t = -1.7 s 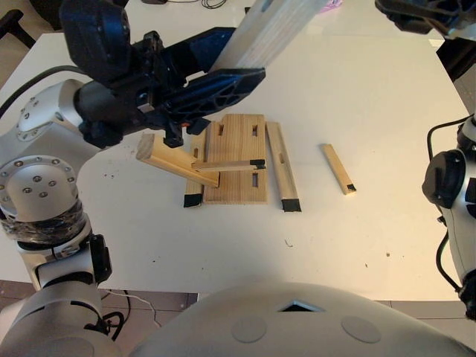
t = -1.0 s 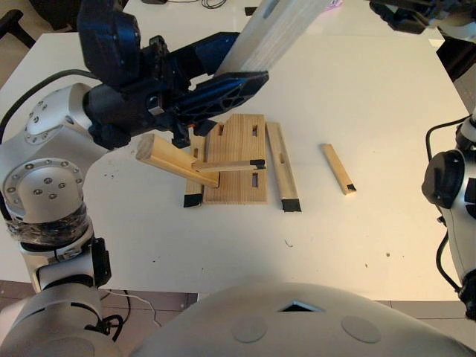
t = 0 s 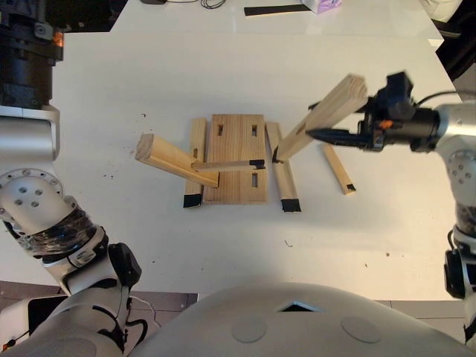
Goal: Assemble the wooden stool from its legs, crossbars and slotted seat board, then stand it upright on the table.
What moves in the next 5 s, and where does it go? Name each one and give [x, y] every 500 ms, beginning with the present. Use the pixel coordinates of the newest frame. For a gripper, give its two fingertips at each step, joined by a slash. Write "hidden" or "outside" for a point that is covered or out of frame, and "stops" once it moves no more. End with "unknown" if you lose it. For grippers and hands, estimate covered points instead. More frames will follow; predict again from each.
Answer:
slotted wooden seat board: [237, 158] [235, 155] [234, 153] [234, 154] [236, 155] [238, 153] [241, 150] [244, 147] [248, 144] [252, 145] [256, 146]
wooden stool leg: [178, 162] [176, 157] [174, 153] [176, 157] [178, 161] [180, 156] [182, 148] [186, 143] [190, 138] [197, 133] [203, 133]
short wooden crossbar: [228, 165] [226, 161] [224, 157] [226, 159] [228, 161] [230, 158] [232, 154] [234, 151] [237, 148] [242, 145] [248, 144]
wooden stool leg: [321, 119] [307, 132] [293, 144] [284, 147] [279, 148] [280, 148] [280, 145] [281, 144] [283, 143] [286, 140] [295, 138]
left gripper: outside outside outside outside [134, 83]/[154, 72] [132, 82]/[151, 71] [139, 85]/[155, 73] [193, 110]/[203, 103] [248, 135]/[252, 132] [251, 132]/[255, 129] outside
right gripper: [309, 107]/[306, 132] [295, 120]/[294, 145] [282, 133]/[282, 157] [272, 138]/[273, 161] [267, 140]/[269, 163] [268, 140]/[269, 163] [269, 136]/[268, 159] [271, 136]/[269, 158] [272, 135]/[270, 158] [276, 131]/[273, 154] [285, 129]/[282, 151]

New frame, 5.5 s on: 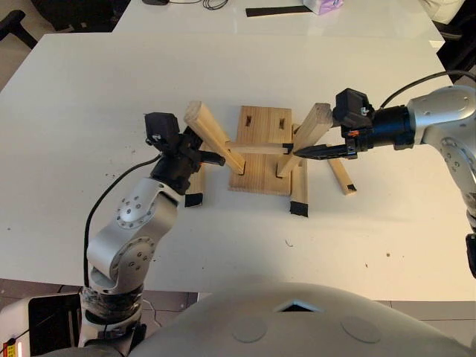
wooden stool leg: [213, 138] [212, 137] [214, 140] [216, 143] [216, 143] [216, 143] [220, 145] [223, 146] stops
wooden stool leg: [306, 139] [303, 141] [306, 141] [308, 142] [308, 142] [308, 142] [311, 141] stops
left gripper: [201, 123]/[206, 121] [199, 123]/[205, 121] [178, 126]/[183, 124] [160, 132]/[165, 129] [163, 140]/[167, 136] [185, 117]/[191, 114] [194, 72]/[203, 70] [203, 27]/[214, 26] [213, 8]/[225, 8] [223, 28]/[233, 27] [234, 48]/[241, 47]
right gripper: [295, 131]/[293, 153] [292, 132]/[290, 154] [316, 139]/[310, 163] [339, 140]/[330, 162] [353, 119]/[343, 121] [336, 101]/[331, 102] [327, 62]/[321, 63] [319, 23]/[311, 24] [311, 8]/[302, 8] [303, 28]/[296, 29] [296, 47]/[290, 50]

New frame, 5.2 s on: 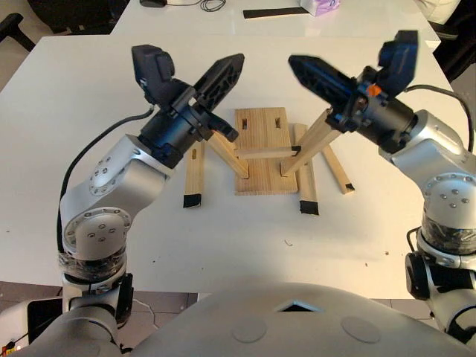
slotted wooden seat board: [264, 151] [261, 155] [257, 159] [249, 169] [241, 171] [239, 170] [242, 166] [246, 163] [251, 167] [260, 172] [282, 185]
wooden stool leg: [225, 147] [209, 144] [194, 140] [174, 133] [167, 125] [167, 122] [174, 116] [189, 100] [223, 91] [263, 87] [315, 102]
short wooden crossbar: [267, 152] [253, 157] [239, 161] [207, 160] [192, 154] [191, 151] [196, 145] [199, 132] [214, 120] [235, 111] [276, 119]
wooden stool leg: [315, 141] [299, 151] [283, 162] [233, 184] [206, 185] [204, 183] [210, 176] [190, 160] [191, 136] [201, 115] [239, 112]
wooden leg with black tip: [196, 162] [196, 162] [196, 162] [187, 160] [179, 157] [178, 158] [178, 158] [178, 158] [176, 157] stops
wooden leg with black tip: [306, 169] [306, 169] [306, 169] [306, 167] [304, 168] [304, 168] [304, 168] [314, 173] [318, 175] [322, 177] [326, 177]
left gripper: [238, 56]/[244, 54] [232, 110]/[237, 109] [226, 164]/[229, 165] [217, 163]/[220, 164] [206, 158]/[209, 159] [186, 189]/[189, 192] [205, 200]/[207, 202] [194, 183]/[197, 186] [197, 160]/[200, 163] [208, 140]/[210, 143] [234, 127]/[236, 131]
right gripper: [293, 55]/[288, 59] [278, 101]/[275, 104] [263, 147]/[263, 150] [245, 181]/[244, 184] [275, 139]/[273, 141] [297, 133]/[296, 135] [292, 141]/[291, 144] [300, 155]/[298, 157] [296, 181]/[294, 184] [288, 204]/[286, 207] [272, 208]/[271, 210]

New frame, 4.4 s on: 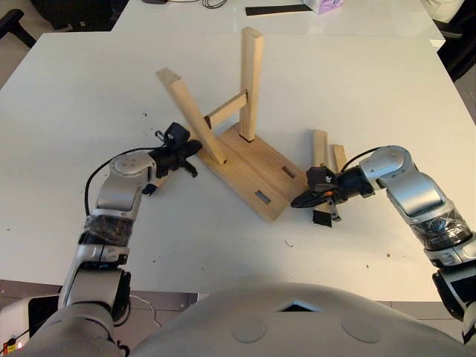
slotted wooden seat board: [255, 170] [280, 183] [292, 194] [288, 195] [283, 195] [278, 196] [264, 176] [259, 167] stops
wooden stool leg: [251, 84] [311, 100] [329, 110] [330, 113] [331, 116] [332, 118] [313, 100] [299, 89] [295, 86] stops
short wooden crossbar: [226, 110] [272, 117] [290, 126] [290, 127] [290, 127] [289, 128] [273, 109] [261, 99] [257, 98] stops
wooden stool leg: [192, 117] [236, 110] [251, 120] [251, 117] [251, 115] [251, 112] [237, 94] [225, 88] [222, 89] stops
left gripper: [199, 141]/[202, 145] [241, 133]/[242, 137] [205, 104]/[208, 106] [218, 131]/[221, 133] [231, 158]/[234, 160] [244, 185]/[247, 187] [232, 167]/[235, 169] [226, 164]/[229, 166] [211, 127]/[215, 128] [202, 103]/[206, 102] [202, 105]/[206, 105]
right gripper: [292, 202]/[291, 205] [269, 210]/[268, 213] [287, 196]/[286, 199] [295, 198]/[294, 200] [303, 199]/[302, 202] [312, 201]/[310, 203] [296, 181]/[294, 183] [291, 167]/[290, 169] [334, 154]/[328, 157] [358, 149]/[347, 152] [353, 150]/[338, 154]

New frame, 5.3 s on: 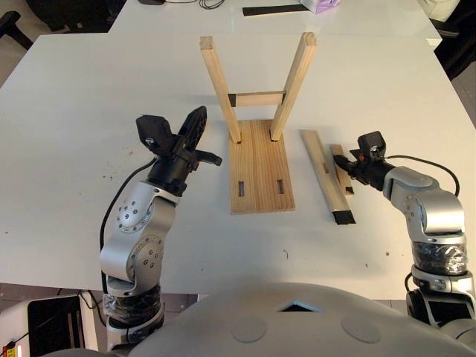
short wooden crossbar: [342, 170] [344, 171] [346, 172] [358, 106] hidden [306, 9] [292, 42] [283, 69] [263, 86] [235, 99] [207, 112]
left gripper: [202, 107]/[206, 106] [201, 112]/[205, 111] [201, 117]/[205, 115] [187, 99]/[192, 97] outside [264, 0]/[295, 0] [275, 20]/[298, 43] [281, 45]/[299, 80] [267, 64]/[281, 96] [239, 78]/[249, 102] [211, 92]/[218, 108]
right gripper: [350, 151]/[333, 155] [354, 165]/[339, 171] [358, 180]/[344, 187] [364, 121]/[353, 123] outside [312, 4]/[306, 20] [303, 47]/[297, 74] [298, 81]/[295, 106] [305, 88]/[302, 110] [317, 79]/[312, 101] [329, 69]/[323, 92]

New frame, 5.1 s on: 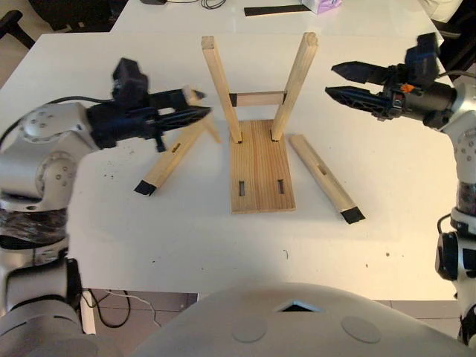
wooden leg with black tip: [173, 155] [177, 158] [203, 164] [204, 164] [204, 164] [204, 164] [204, 173] [203, 181] [200, 179] [196, 178] [196, 177]
short wooden crossbar: [202, 115] [156, 143] [183, 158] [173, 125] [183, 131] [194, 136] [190, 147] [185, 156] [182, 152] stops
left gripper: [205, 95]/[211, 109] [160, 129]/[166, 140] [187, 141]/[192, 153] [176, 107]/[183, 119] [186, 115]/[192, 126] [198, 120]/[203, 131] [193, 133]/[196, 144] [187, 143]/[189, 155] [184, 138]/[185, 150] [184, 141]/[185, 153] [187, 143]/[188, 155]
right gripper: [332, 68]/[325, 90] [340, 63]/[329, 78] [334, 59]/[324, 74] [327, 59]/[317, 74] [321, 60]/[311, 73] [320, 60]/[310, 73] [319, 65]/[309, 78] [318, 73]/[308, 84] [316, 79]/[306, 90] [317, 85]/[305, 94] [312, 88]/[301, 97]

